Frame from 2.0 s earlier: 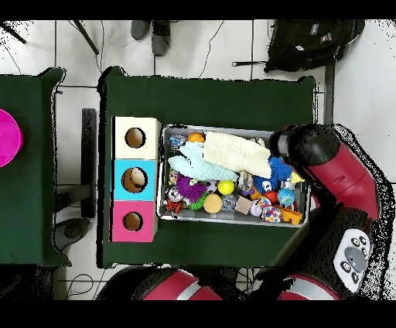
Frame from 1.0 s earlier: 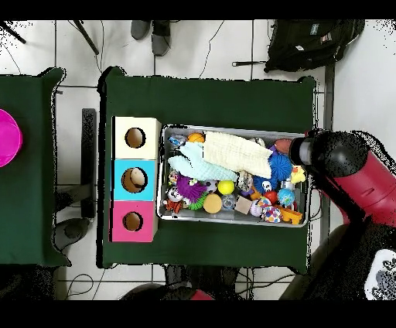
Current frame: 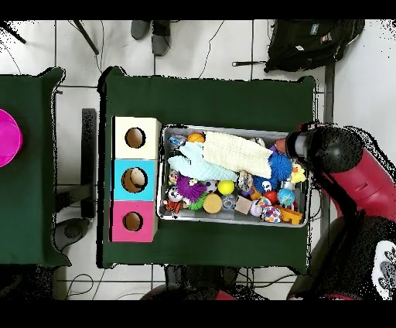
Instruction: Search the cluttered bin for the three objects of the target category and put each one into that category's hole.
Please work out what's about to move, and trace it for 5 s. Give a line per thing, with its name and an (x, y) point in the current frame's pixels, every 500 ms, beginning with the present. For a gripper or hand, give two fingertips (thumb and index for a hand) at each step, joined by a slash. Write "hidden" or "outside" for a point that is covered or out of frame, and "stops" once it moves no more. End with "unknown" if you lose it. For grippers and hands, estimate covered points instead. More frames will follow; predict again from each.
gripper: (311, 135)/(311, 149) (308, 135)/(307, 149) (302, 126)/(301, 140) (298, 121)/(297, 135) (298, 117)/(297, 131) (298, 114)/(297, 128) (300, 115)/(299, 129) (299, 114)/(297, 128) (292, 122)/(291, 135) (284, 127)/(282, 140) (281, 134)/(280, 147)

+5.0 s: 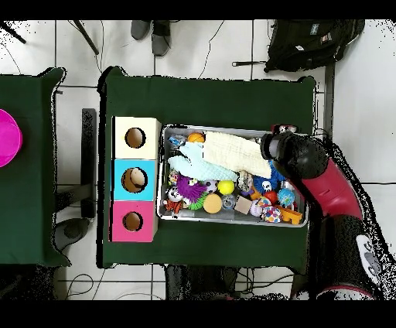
small blue cup: hidden hidden hidden hidden hidden hidden hidden hidden (1, 70) (15, 61) (27, 48)
gripper: (281, 132)/(280, 145) (284, 138)/(282, 151) (295, 146)/(292, 159) (298, 147)/(295, 160) (291, 151)/(289, 163) (292, 153)/(290, 165) (299, 159)/(298, 171) (298, 164)/(296, 175) (292, 165)/(291, 177) (286, 165)/(285, 177) (287, 165)/(286, 177)

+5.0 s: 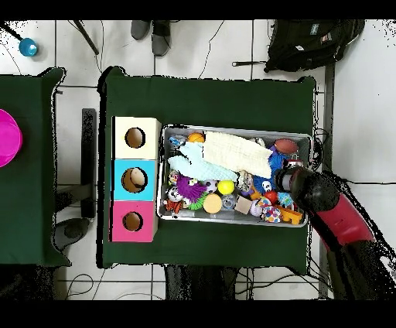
small blue cup: (28, 47) (28, 47) (28, 47) (28, 47) (28, 47) (28, 47) (28, 47) (64, 39) hidden hidden hidden
human hand: outside outside outside outside outside outside (46, 48)/(37, 43) (70, 35)/(66, 32) outside outside outside
gripper: (287, 165)/(286, 177) (292, 169)/(291, 180) (299, 174)/(298, 186) (301, 177)/(300, 188) (298, 178)/(298, 189) (298, 177)/(297, 189) (301, 177)/(300, 188) (303, 175)/(302, 187) (302, 171)/(302, 182) (301, 173)/(301, 175) (301, 173)/(301, 174)

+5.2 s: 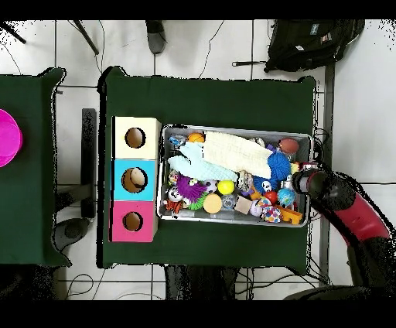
yellow plush duck: (296, 170) (297, 170) (299, 170) (302, 169) (306, 169) (307, 169) (305, 166) (299, 164) (294, 164) (286, 164) (280, 164)
gripper: (301, 174)/(301, 174) (302, 173)/(302, 173) (306, 172)/(306, 172) (310, 173)/(310, 173) (314, 171)/(314, 172) (314, 171)/(315, 172) (313, 168)/(313, 168) (308, 166)/(308, 167) (302, 166)/(302, 167) (296, 166)/(296, 166) (288, 165)/(288, 166)

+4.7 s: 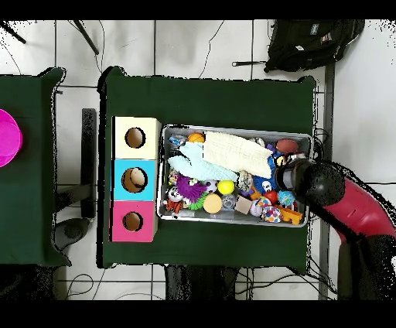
yellow plush duck: (283, 164) (278, 164) (272, 171) (267, 176) (260, 181) (247, 184) (243, 184) (249, 184) (247, 186) (228, 196) hidden
gripper: (292, 166)/(292, 166) (288, 165)/(288, 165) (284, 171)/(284, 172) (277, 178)/(277, 178) (269, 182)/(270, 183) (255, 187)/(255, 187) (252, 186)/(252, 186) (258, 185)/(258, 185) (256, 188)/(256, 188) (239, 197)/(239, 198) (226, 206)/(226, 207)

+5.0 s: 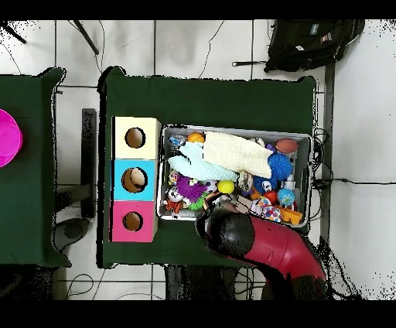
yellow plush duck: hidden hidden hidden hidden hidden hidden (181, 232) (168, 228) (173, 212) (177, 195) (173, 201)
gripper: (227, 206)/(227, 206) (218, 214)/(218, 214) (214, 220)/(214, 220) (211, 226)/(211, 226) (223, 232)/(223, 232) (215, 232)/(216, 233) (184, 235)/(184, 235) (173, 230)/(173, 230) (178, 218)/(178, 218) (180, 200)/(186, 211) (161, 202)/(168, 213)

